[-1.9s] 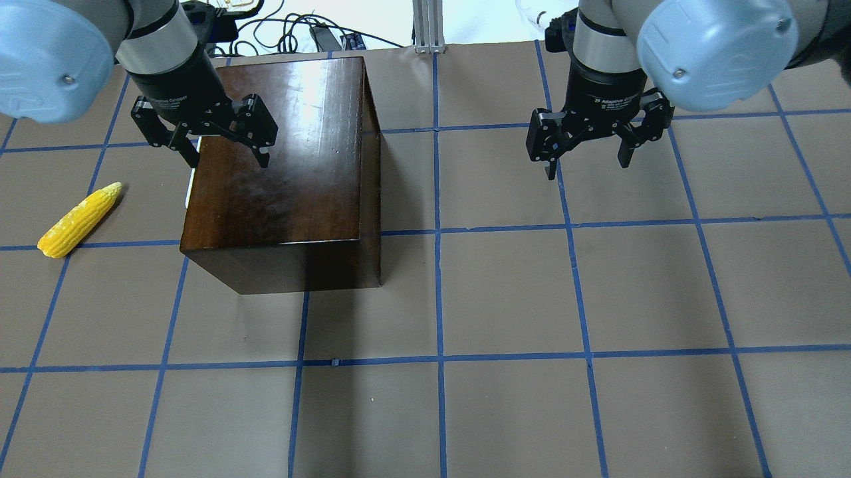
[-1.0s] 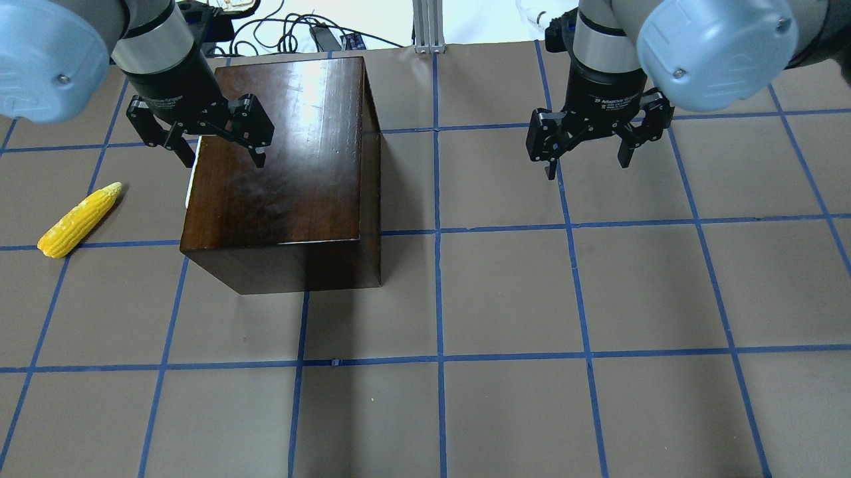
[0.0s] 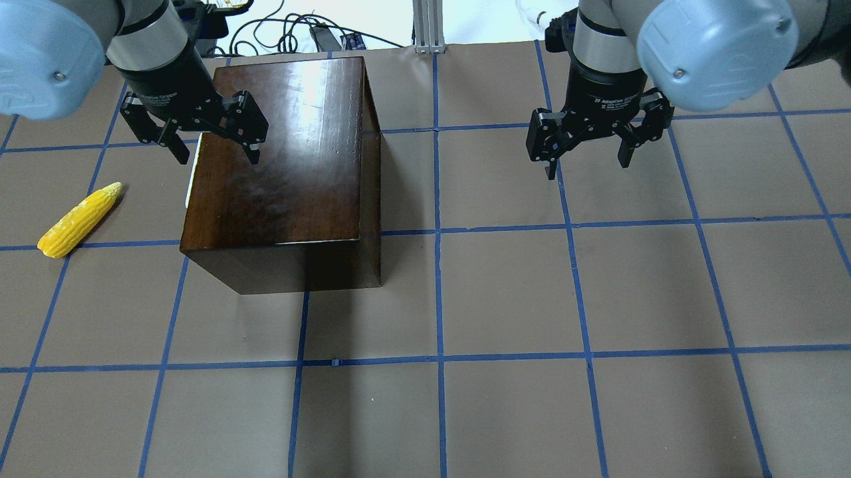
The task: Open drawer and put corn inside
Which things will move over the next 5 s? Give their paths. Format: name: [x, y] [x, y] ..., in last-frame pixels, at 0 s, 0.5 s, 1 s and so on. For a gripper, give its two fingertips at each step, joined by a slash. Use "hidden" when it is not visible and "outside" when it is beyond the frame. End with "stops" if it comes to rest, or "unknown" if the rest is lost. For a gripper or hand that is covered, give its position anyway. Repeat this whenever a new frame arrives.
robot's left gripper: [190, 160]/[255, 159] [185, 153]/[250, 152] [171, 147]/[235, 143] [141, 136]/[204, 129] [91, 134]/[149, 124] [80, 153]/[131, 144] [107, 160]/[151, 151] [139, 171]/[177, 161] [158, 173]/[192, 161] [169, 179]/[201, 166] [178, 189]/[209, 176]

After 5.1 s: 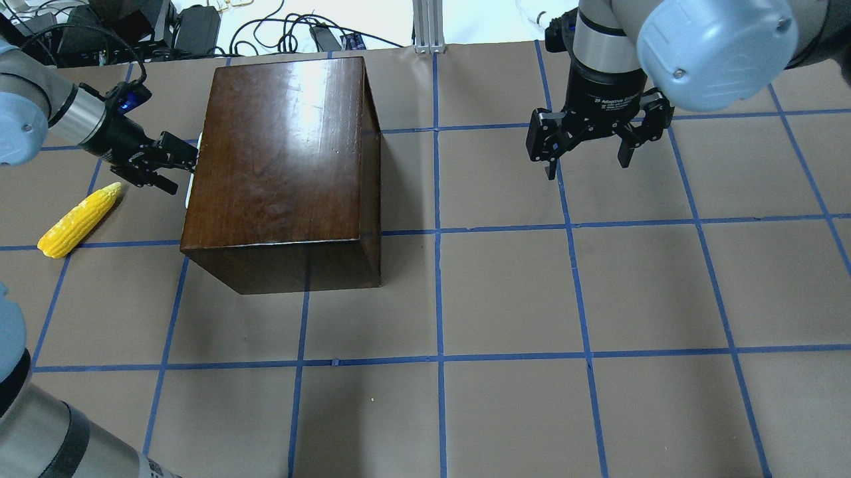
wooden drawer with white handle: [233, 171] [233, 171] [231, 171] [223, 172] [211, 173] [199, 175] [190, 175] [183, 175] [174, 175] [171, 176] [166, 178]
robot's left gripper: [179, 190]/[210, 177] [179, 192]/[210, 180] [175, 190]/[206, 178] [162, 191]/[192, 179] [151, 190]/[181, 178] [137, 193]/[166, 181] [123, 193]/[155, 185] [111, 187]/[144, 181] [107, 184]/[140, 180] [102, 185]/[136, 181] [91, 185]/[125, 181]

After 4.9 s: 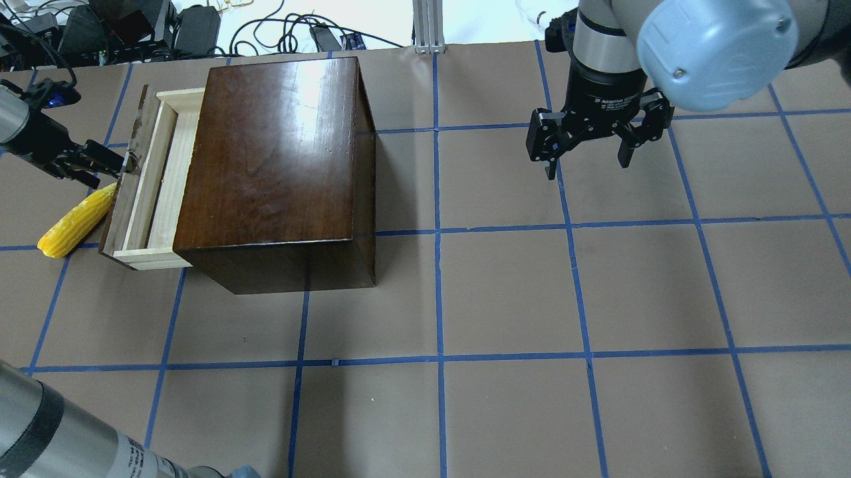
yellow corn cob: [80, 220] [80, 220] [80, 220] [80, 220] [80, 220] [80, 220] [80, 220] [75, 215] [60, 198] [42, 162] [48, 134]
robot's left gripper: [93, 185]/[127, 181] [83, 182]/[117, 179] [45, 171]/[83, 171] [20, 174]/[54, 190] [39, 195]/[64, 220] [48, 210]/[68, 237] [54, 214]/[72, 240] [66, 225]/[74, 236] [49, 209]/[55, 214] [28, 172]/[36, 176] [36, 144]/[45, 146]

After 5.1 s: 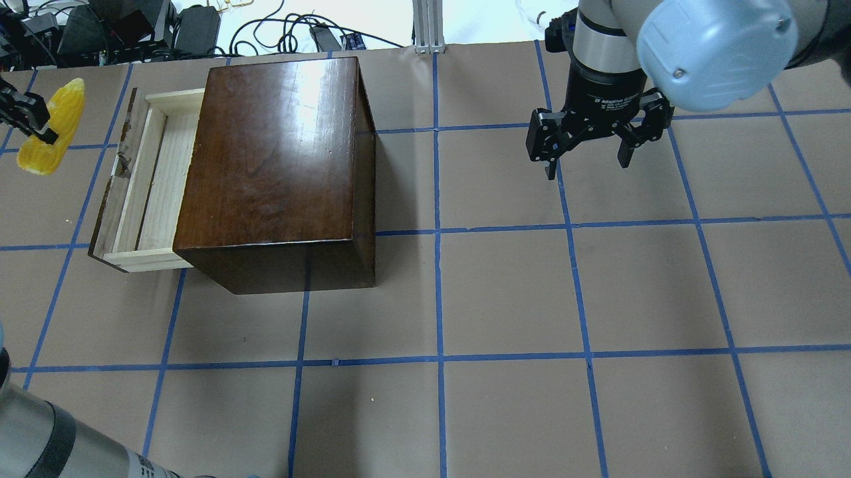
yellow corn cob: [51, 127] [105, 117] [134, 126] [156, 151] [164, 154] [168, 156] stops
robot's left gripper: [44, 139]/[53, 140] [95, 127]/[106, 126] [136, 143]/[146, 141] [151, 162]/[159, 162] [157, 167]/[165, 167] [164, 163]/[177, 163] [139, 153]/[180, 151] [111, 139]/[159, 137] [128, 119]/[185, 116] [173, 125]/[232, 124] [187, 155]/[249, 153]

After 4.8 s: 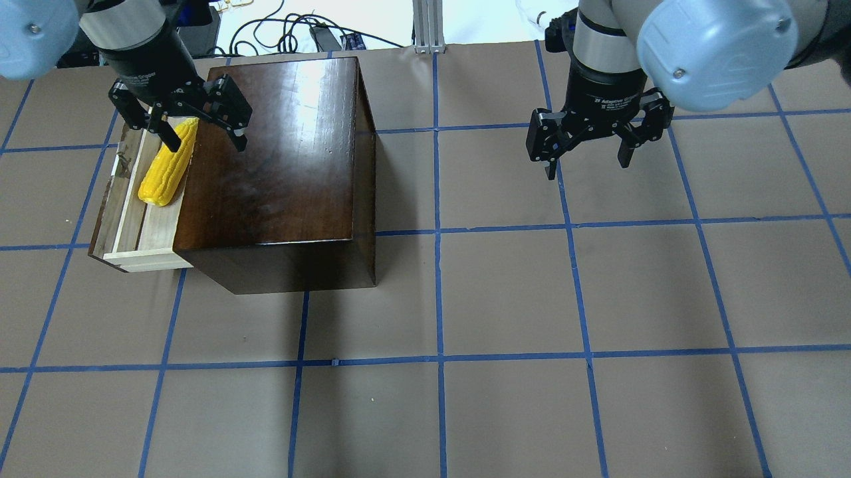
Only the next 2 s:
robot's left gripper: [181, 147]/[242, 146] [202, 163]/[264, 162] [205, 170]/[268, 169] stops

